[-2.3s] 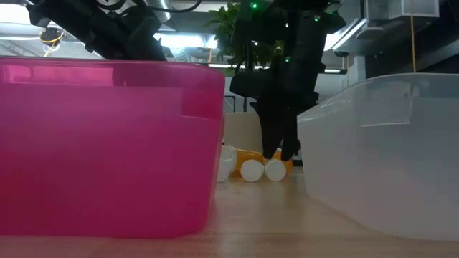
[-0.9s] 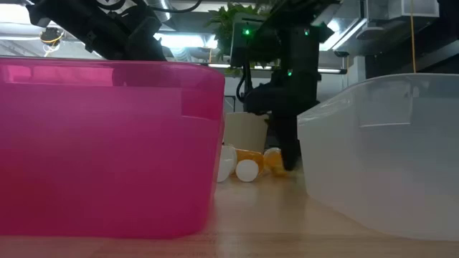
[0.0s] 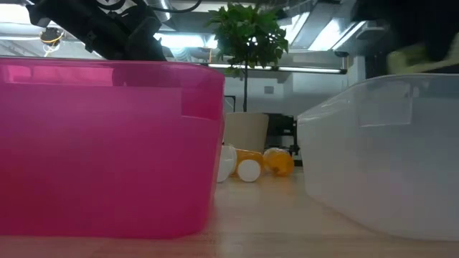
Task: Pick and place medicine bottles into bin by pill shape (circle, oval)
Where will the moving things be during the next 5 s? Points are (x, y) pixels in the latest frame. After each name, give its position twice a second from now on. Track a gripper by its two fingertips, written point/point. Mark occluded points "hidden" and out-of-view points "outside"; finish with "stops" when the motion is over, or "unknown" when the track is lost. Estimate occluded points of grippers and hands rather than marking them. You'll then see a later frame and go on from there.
slim yellowish vial with white cap: (249, 170) (248, 170) (249, 170) (249, 170) (249, 170) (249, 170) (249, 170) (249, 170) (264, 170) (277, 171) (283, 167)
right black gripper: (435, 61)/(445, 57) (436, 61)/(444, 57) (414, 69)/(437, 61) (378, 71)/(407, 65) (300, 75)/(318, 73) (239, 95)/(253, 97) (241, 134)/(260, 137) (242, 159)/(262, 163) (250, 167)/(271, 165) (263, 174)/(281, 164) (276, 170)/(286, 162)

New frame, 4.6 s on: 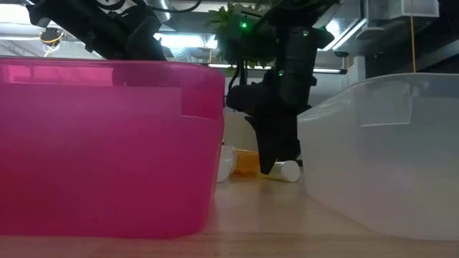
slim yellowish vial with white cap: (278, 171) (285, 166) (309, 90) (428, 47) (420, 48) hidden hidden hidden hidden hidden hidden
right black gripper: (265, 174)/(283, 164) (279, 168)/(287, 162) (299, 96)/(307, 89) (437, 47)/(446, 44) (418, 52)/(427, 49) (394, 67)/(434, 54) (378, 77)/(438, 58) (382, 77)/(434, 63) (390, 73)/(419, 67) (377, 69)/(398, 64) (365, 65)/(377, 62)

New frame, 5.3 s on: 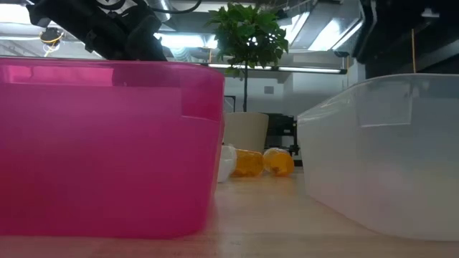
left black gripper: (192, 100)/(179, 106) (192, 100)/(179, 106) (192, 100)/(179, 106) (192, 100)/(179, 106) (192, 100)/(179, 106) (202, 64)/(190, 75) (225, 74)/(211, 85) (253, 97)/(235, 106) (279, 92)/(262, 103) (273, 92)/(250, 107) (263, 134)/(238, 139)
right black gripper: (358, 63)/(364, 60) (339, 77)/(344, 78) (336, 81)/(340, 83) (345, 67)/(349, 69) (346, 77)/(351, 80) (363, 83)/(368, 86) (367, 85)/(372, 87) stops

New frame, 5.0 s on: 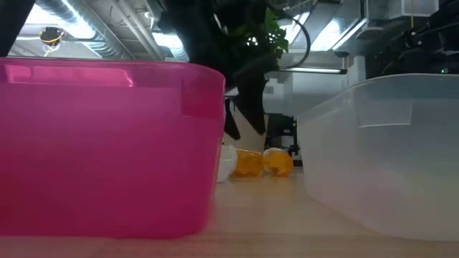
amber pill bottle with white cap: (245, 163) (245, 163) (241, 155) (216, 111) (175, 48) (153, 34) hidden hidden hidden hidden hidden
left black gripper: (263, 134)/(238, 139) (258, 155)/(236, 153) (249, 162)/(232, 157) (222, 109)/(215, 111) (185, 50)/(173, 54) (173, 49)/(160, 48) (177, 56)/(158, 46) (177, 69)/(152, 54) (180, 58)/(153, 45) (182, 15)/(159, 10) (161, 47)/(137, 51)
right black gripper: (367, 85)/(372, 87) (367, 85)/(372, 87) (367, 85)/(372, 87) (367, 85)/(372, 87) (367, 85)/(372, 87) (367, 85)/(372, 87) (367, 85)/(372, 87) (367, 85)/(372, 87) (367, 85)/(371, 87) (360, 84)/(364, 85) (342, 79)/(344, 76)

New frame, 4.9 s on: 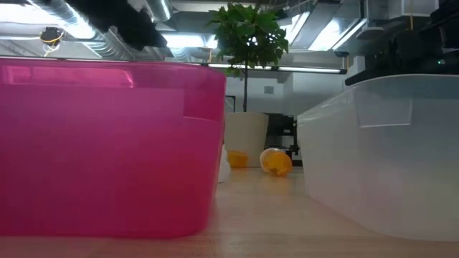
left black gripper: (166, 46)/(141, 49) (145, 49)/(121, 55) (124, 53)/(101, 60) (123, 59)/(100, 66) (128, 67)/(104, 73) stops
right black gripper: (345, 83)/(348, 80) (329, 64)/(331, 57) (313, 45)/(313, 33) (278, 84)/(275, 74) (237, 138)/(232, 130) (232, 152)/(226, 144) (231, 152)/(224, 144) (233, 154)/(224, 146) (234, 155)/(224, 147) (229, 154)/(221, 148) (229, 164)/(225, 154)

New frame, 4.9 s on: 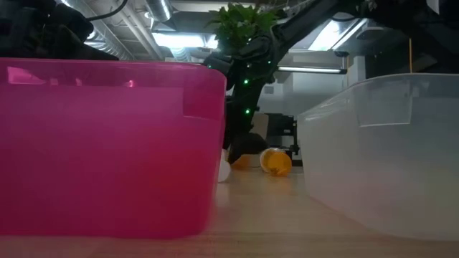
amber pill bottle with white cap: (236, 160) (237, 160) (234, 144) (224, 102) (215, 61) (172, 47) (108, 52) (43, 57) hidden hidden hidden
left black gripper: (128, 67)/(104, 73) (128, 67)/(104, 73) (127, 67)/(104, 73) (127, 67)/(103, 74) (126, 68)/(103, 74) (126, 68)/(103, 75) (126, 69)/(103, 75) (126, 70)/(103, 76) (117, 95)/(93, 100) (115, 103)/(90, 107) (113, 105)/(89, 109)
right black gripper: (229, 164)/(224, 154) (230, 166)/(228, 154) (228, 149)/(229, 138) (222, 105)/(226, 99) (216, 61)/(222, 59) (172, 39)/(184, 39) (102, 32)/(122, 32) (32, 25)/(61, 25) (158, 13)/(161, 10) (239, 57)/(248, 56) (250, 68)/(263, 67)

